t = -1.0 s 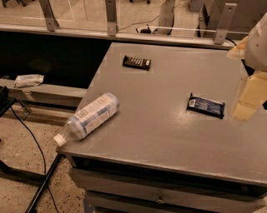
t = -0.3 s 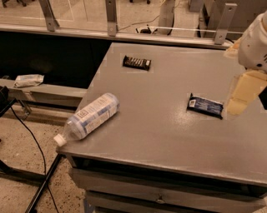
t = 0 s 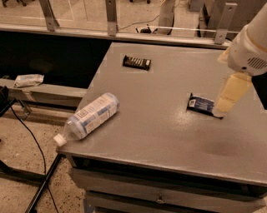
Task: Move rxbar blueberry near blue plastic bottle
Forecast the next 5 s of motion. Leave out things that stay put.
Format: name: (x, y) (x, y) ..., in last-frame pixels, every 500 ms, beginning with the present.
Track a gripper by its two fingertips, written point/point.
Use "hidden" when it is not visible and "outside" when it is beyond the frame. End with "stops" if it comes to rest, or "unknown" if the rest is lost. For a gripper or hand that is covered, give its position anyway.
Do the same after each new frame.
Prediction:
dark blue snack bar: (206, 106) (206, 106) (206, 106) (206, 106) (204, 107) (200, 105) (194, 97) (183, 95) (161, 104) (145, 115) (132, 122)
robot gripper: (217, 114)/(219, 59) (212, 119)/(215, 70) (210, 125)/(214, 80) (212, 128)/(216, 88) (213, 125)/(216, 98) (212, 118)/(214, 103) (206, 109)/(207, 94) (196, 105)/(196, 91) (175, 111)/(176, 97) (158, 121)/(157, 107) (146, 126)/(144, 113)

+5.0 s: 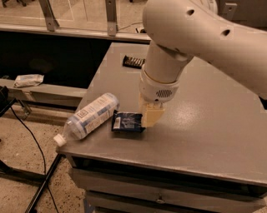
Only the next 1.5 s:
dark blue snack bar: (132, 122) (127, 125) (123, 126) (122, 127)
robot gripper: (146, 126)/(144, 113) (140, 128)/(139, 115) (136, 129)/(136, 116) (146, 139)/(139, 99)

